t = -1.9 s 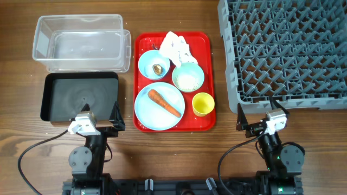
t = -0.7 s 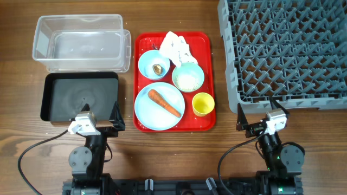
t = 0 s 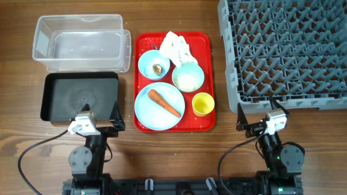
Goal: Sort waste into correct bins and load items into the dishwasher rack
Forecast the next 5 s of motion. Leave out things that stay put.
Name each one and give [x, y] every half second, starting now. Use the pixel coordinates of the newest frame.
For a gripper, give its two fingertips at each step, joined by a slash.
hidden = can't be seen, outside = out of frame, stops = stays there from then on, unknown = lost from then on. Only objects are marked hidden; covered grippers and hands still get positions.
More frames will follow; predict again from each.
brown food scrap: [157, 69] [157, 69] [157, 69] [157, 69] [157, 69] [157, 69] [157, 69] [157, 69] [157, 69] [155, 72] [151, 76]
robot's left gripper: [89, 104]/[116, 102] [89, 104]/[116, 102] [90, 103]/[117, 102] [76, 93]/[107, 91] [71, 72]/[103, 65] [97, 45]/[128, 42] [124, 58]/[151, 56] [146, 34]/[173, 36] [156, 41]/[179, 47] [168, 51]/[184, 58] [178, 52]/[178, 52]
robot's right gripper: [239, 104]/[268, 96] [239, 103]/[269, 95] [241, 101]/[272, 93] [251, 96]/[288, 87] [250, 70]/[285, 58] [244, 47]/[275, 38] [238, 49]/[266, 44] [238, 51]/[266, 47] [238, 54]/[265, 50] stops

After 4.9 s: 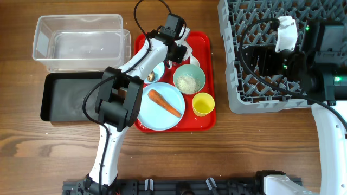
crumpled white napkin: [178, 50] [173, 31] [120, 11] [90, 34] [78, 44] stops
robot's left gripper: [177, 53]/[177, 53] [178, 38]/[178, 39] [106, 15]/[106, 15] [69, 37]/[95, 29] [91, 27]/[117, 23] [157, 35]/[178, 46] [161, 43]/[180, 57] [166, 47]/[178, 55] [173, 50]/[173, 50] [162, 41]/[176, 51] [159, 49]/[174, 60]

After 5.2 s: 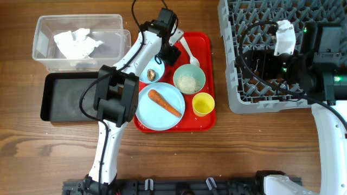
robot's left gripper: [160, 50]/[174, 60] [170, 52]/[170, 52] [162, 46]/[172, 53] [155, 41]/[174, 53] [168, 50]/[173, 53] [171, 51]/[171, 51] [156, 13]/[156, 13] [155, 30]/[172, 38] [169, 44]/[185, 57] [173, 50]/[176, 52] [167, 43]/[167, 43]

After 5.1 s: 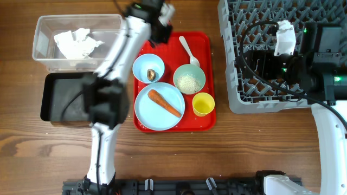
orange carrot: [164, 103] [164, 103] [164, 103] [164, 103] [164, 103] [164, 103] [163, 103] [156, 102] [125, 88] [91, 97] [77, 103]
robot's left gripper: [162, 35]/[162, 35] [94, 30]/[94, 30] [83, 36]/[108, 29] [118, 51]/[146, 52] [146, 95]/[173, 90] [155, 110]/[178, 103] [161, 107]/[167, 105] [159, 103]/[161, 103] [120, 86]/[123, 85] [90, 99]/[92, 97] [74, 105]/[80, 96]

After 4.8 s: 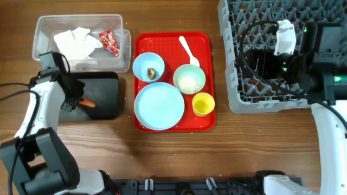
orange carrot: [76, 100] [78, 108] [76, 112] stops
small blue bowl: [149, 68] [149, 68] [149, 68] [149, 68] [149, 68] [149, 67] [149, 66] [140, 66] [114, 76] [92, 84] [92, 80]
brown food scrap: [151, 73] [151, 73] hidden hidden hidden hidden hidden hidden hidden [91, 93] hidden
robot's left gripper: [76, 99]/[77, 97] [71, 114]/[84, 93] [91, 71]/[119, 63] [144, 68]/[167, 77] [152, 65]/[170, 74] [158, 71]/[170, 77] [165, 72]/[165, 72] [161, 63]/[162, 63] [120, 84]/[120, 84] [97, 71]/[97, 71] [89, 68]/[89, 68]

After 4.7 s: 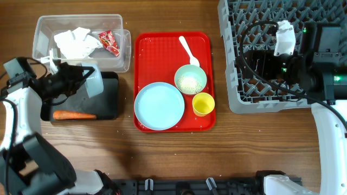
small blue bowl: [92, 80] [93, 80] [94, 79] [92, 81] [107, 63] [132, 50] [154, 52] [157, 56] stops
brown food scrap: hidden hidden hidden [78, 95] hidden hidden [55, 105] stops
robot's left gripper: [94, 69]/[94, 69] [88, 66]/[88, 66] [89, 67]/[89, 67] [87, 69]/[87, 69] [99, 63]/[99, 63] [173, 35]/[173, 35] [168, 55]/[168, 55] [158, 56]/[173, 62] [178, 57]/[194, 67] [193, 68]/[208, 80] [199, 73]/[211, 84]

